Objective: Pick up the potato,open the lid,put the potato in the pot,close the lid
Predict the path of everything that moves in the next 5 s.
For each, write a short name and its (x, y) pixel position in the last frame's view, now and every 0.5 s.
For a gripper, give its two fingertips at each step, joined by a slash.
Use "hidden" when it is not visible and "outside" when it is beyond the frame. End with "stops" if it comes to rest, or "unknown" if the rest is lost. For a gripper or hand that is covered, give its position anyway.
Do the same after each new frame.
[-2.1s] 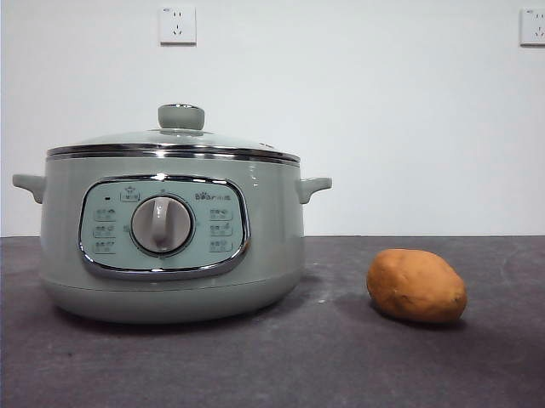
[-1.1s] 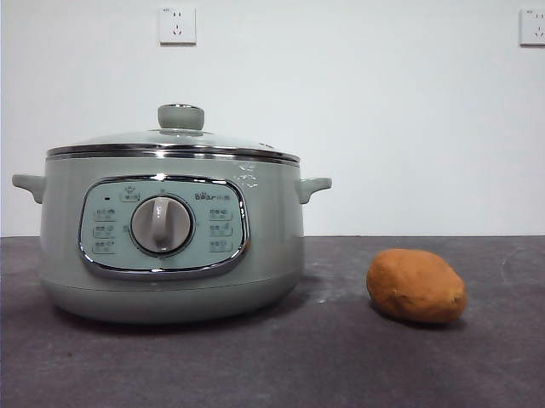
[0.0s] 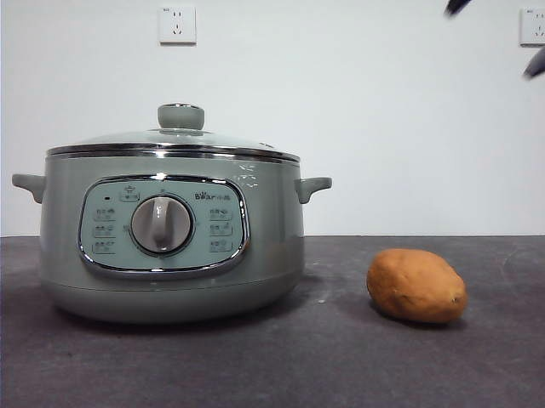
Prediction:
orange-brown potato: (416, 286) (416, 286) (425, 273) (454, 223) (516, 97) (531, 95) (529, 94) (487, 89) (333, 83) (207, 148) hidden
glass pot lid with knob: (174, 139) (174, 139) (174, 139) (174, 139) (174, 139) (174, 139) (170, 128) (156, 86) hidden hidden hidden
left gripper: outside outside outside outside (98, 54)/(143, 14) (159, 113)/(208, 93) (157, 112)/(200, 105) (141, 59)/(185, 51) outside outside outside
right gripper: (448, 14)/(526, 76) (377, 204)/(460, 214) (373, 271)/(453, 263) (403, 219)/(476, 208) (463, 89)/(543, 81) (481, 88)/(543, 80) (478, 87)/(543, 79) (437, 78)/(513, 75) (295, 58)/(372, 78) (176, 136)/(234, 144) (158, 205)/(219, 210)

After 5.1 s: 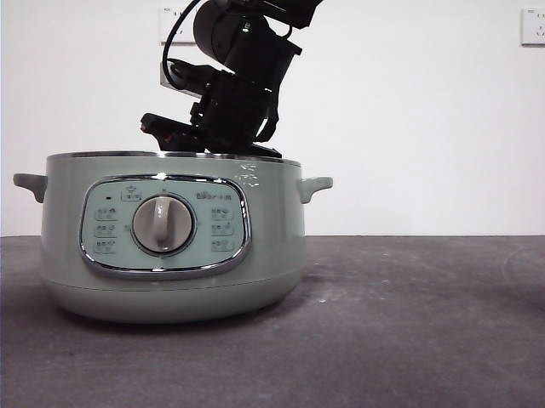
glass pot lid with knob: hidden hidden (92, 2) (150, 80) (175, 129) (177, 139) stops
left gripper: outside outside outside (141, 63)/(186, 54) (165, 113)/(208, 108) (168, 116)/(213, 109) outside outside outside (26, 34)/(20, 25) (19, 60)/(25, 51)
right gripper: (158, 212)/(220, 218) (170, 147)/(241, 158) outside outside outside outside outside outside outside (493, 85)/(499, 93) (491, 108)/(498, 115)

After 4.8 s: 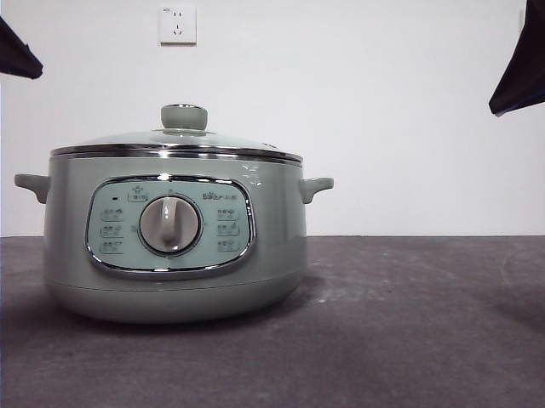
left gripper: (37, 76)/(42, 66) (6, 48)/(12, 40) outside outside outside outside outside outside outside outside outside

